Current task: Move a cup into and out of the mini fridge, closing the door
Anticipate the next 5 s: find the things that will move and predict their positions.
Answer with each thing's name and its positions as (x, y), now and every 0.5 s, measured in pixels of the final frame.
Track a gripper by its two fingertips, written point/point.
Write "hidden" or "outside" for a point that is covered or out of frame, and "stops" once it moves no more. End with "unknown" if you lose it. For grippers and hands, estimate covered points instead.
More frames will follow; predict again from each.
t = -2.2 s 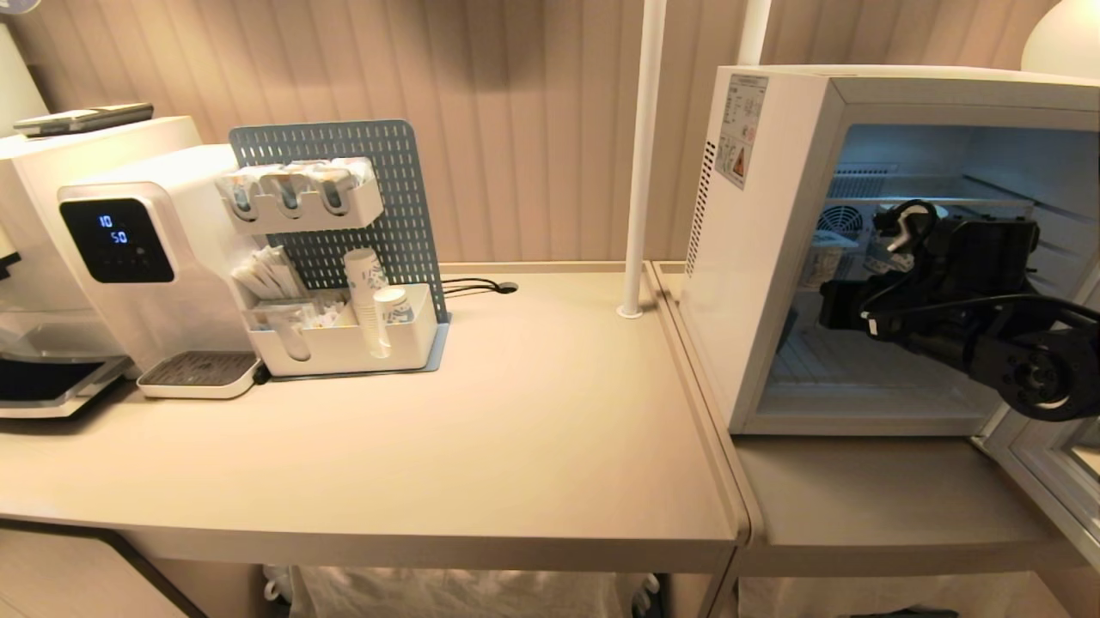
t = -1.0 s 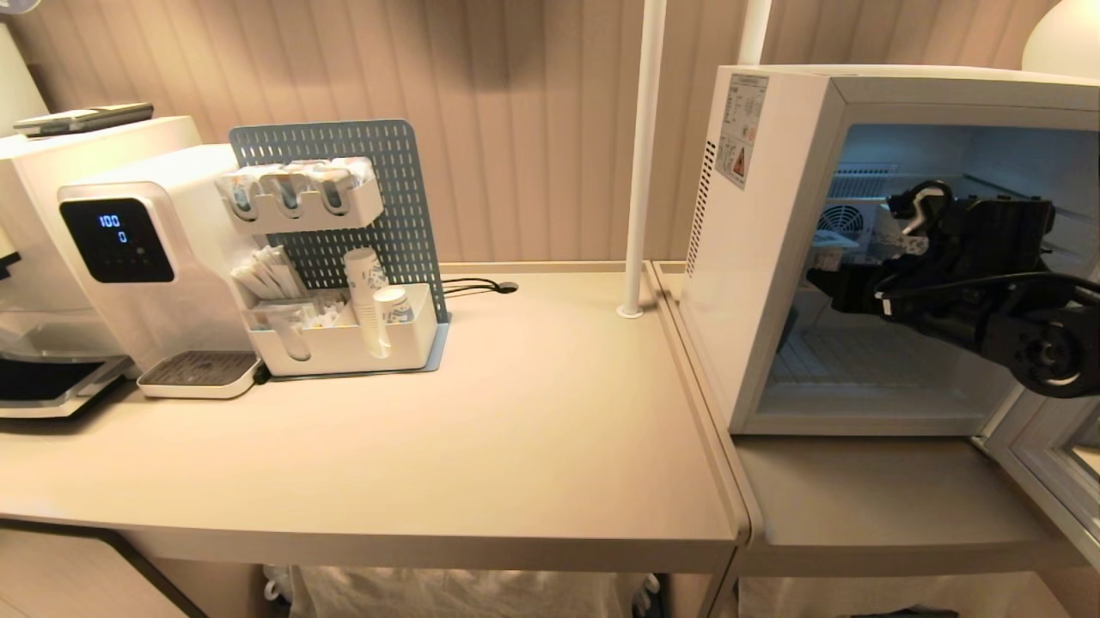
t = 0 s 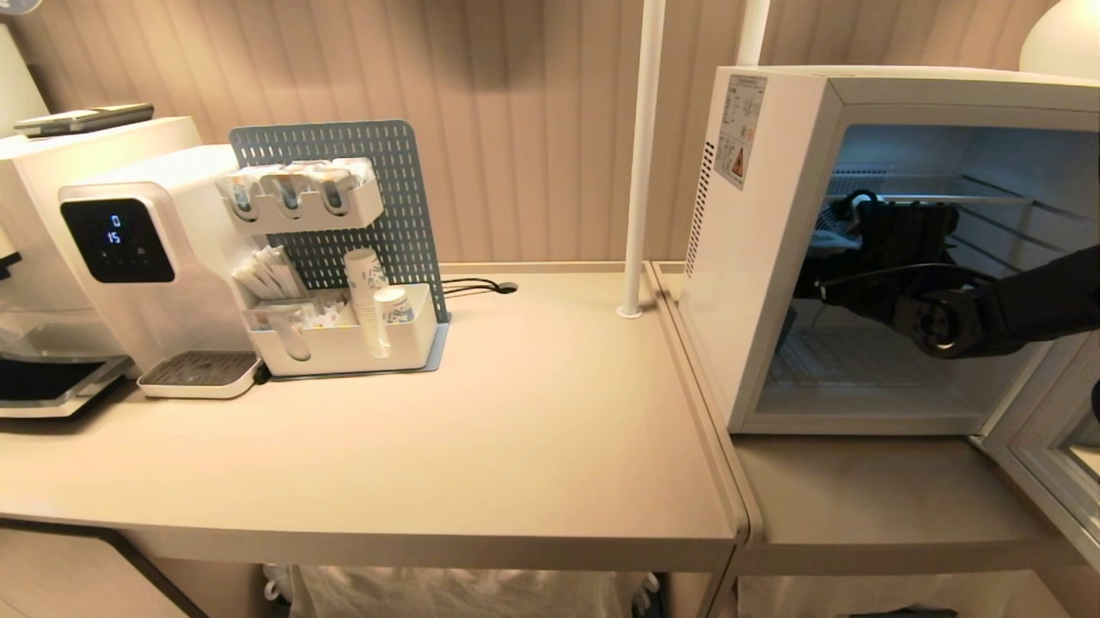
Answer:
small white yogurt cup: (825, 261) (839, 270) (886, 276) hidden hidden hidden hidden hidden hidden hidden hidden
mini fridge glass door: (1079, 421) (1079, 421) (1079, 421) (1079, 421) (1079, 421) (1079, 421) (1076, 415) (1069, 373) (1068, 349) (1079, 354) (1085, 361)
robot's right gripper: (782, 280)/(828, 281) (805, 286)/(833, 287) (839, 296)/(870, 297) (920, 309)/(958, 309) outside outside outside stops

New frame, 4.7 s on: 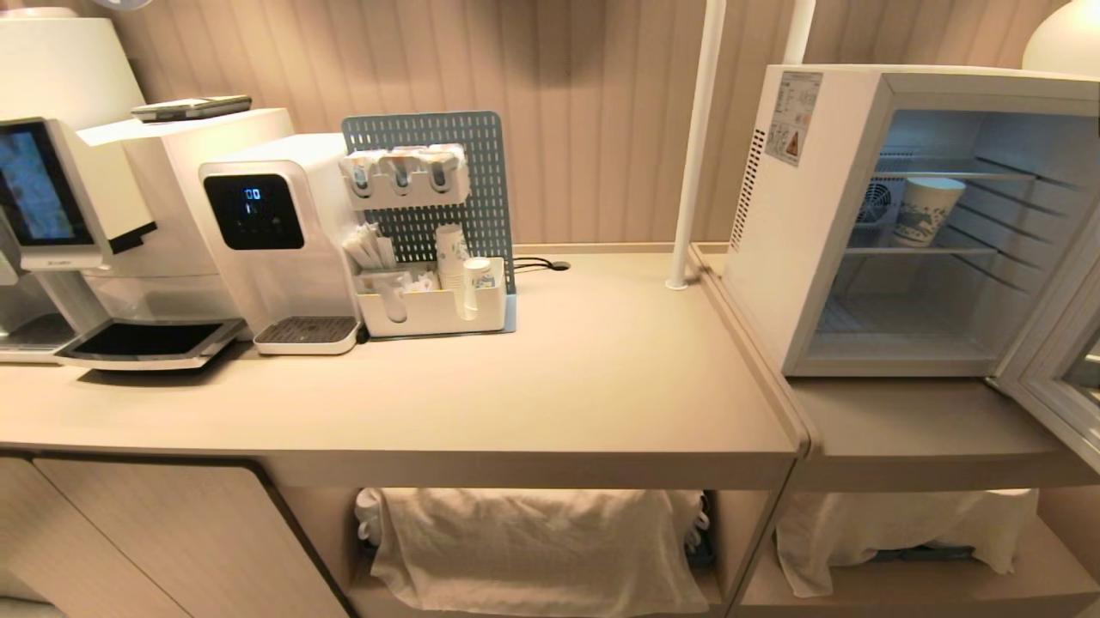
small white yogurt cup: hidden hidden hidden hidden hidden (911, 348) (843, 300) (818, 340) stops
robot's right gripper: outside outside outside outside (1036, 431)/(1081, 433) (858, 361)/(890, 364) (824, 287)/(850, 288) (801, 362)/(823, 362) (796, 372)/(818, 372) (788, 369)/(824, 370) (799, 386)/(847, 387)

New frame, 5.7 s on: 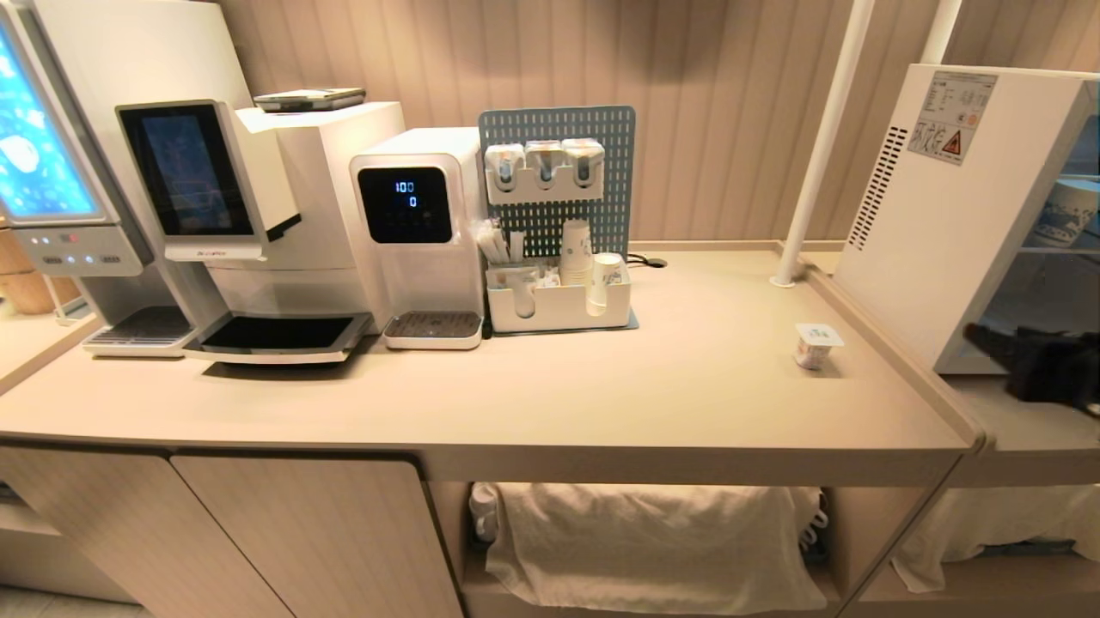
small white yogurt cup: (815, 347) (815, 347) (815, 347) (801, 333) (785, 320) (755, 316) (705, 318) (653, 320) (601, 321) (548, 323) (497, 324)
mini fridge glass door: hidden hidden hidden hidden (1090, 342) (1084, 333) (1078, 321) (1070, 307) (1044, 294) (998, 290) (936, 287)
robot's right gripper: (960, 347)/(1013, 348) outside outside outside stops

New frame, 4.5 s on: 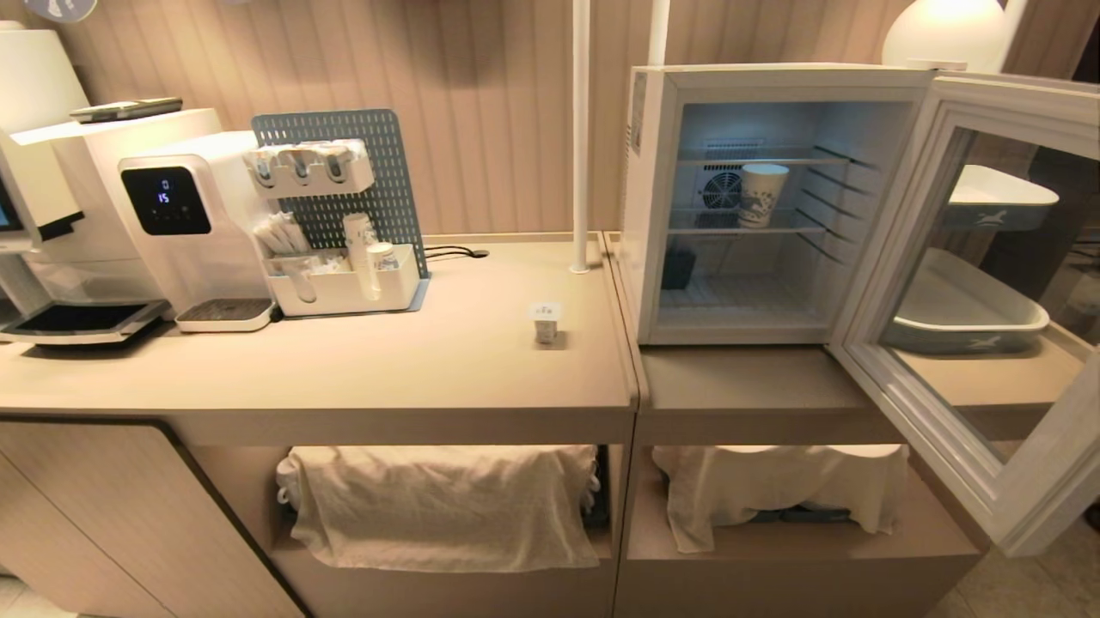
small white yogurt cup: (545, 323) (493, 324) (442, 327) (396, 332) (372, 342) stops
mini fridge glass door: (995, 290) (932, 287) (864, 287) (804, 289) (780, 301) (793, 310) (794, 311) (794, 311) (733, 295) (619, 266) (567, 245)
robot's right gripper: outside outside outside outside outside outside outside (912, 343)/(913, 343) (744, 387)/(744, 387) (619, 296)/(620, 296) (561, 270)/(562, 270)

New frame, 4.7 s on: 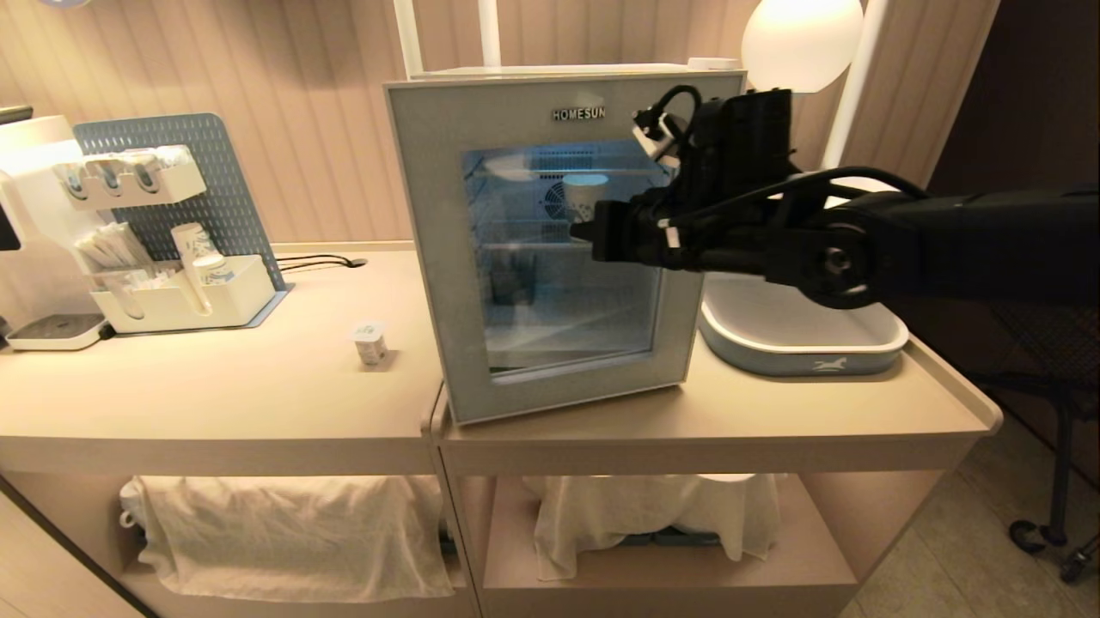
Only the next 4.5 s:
mini fridge glass door: (566, 252) (568, 238) (569, 233) (569, 233) (569, 233) (569, 233) (573, 233) stops
robot's right gripper: (581, 244)/(582, 244) (566, 272)/(568, 272) (713, 191)/(716, 191) outside outside outside outside stops

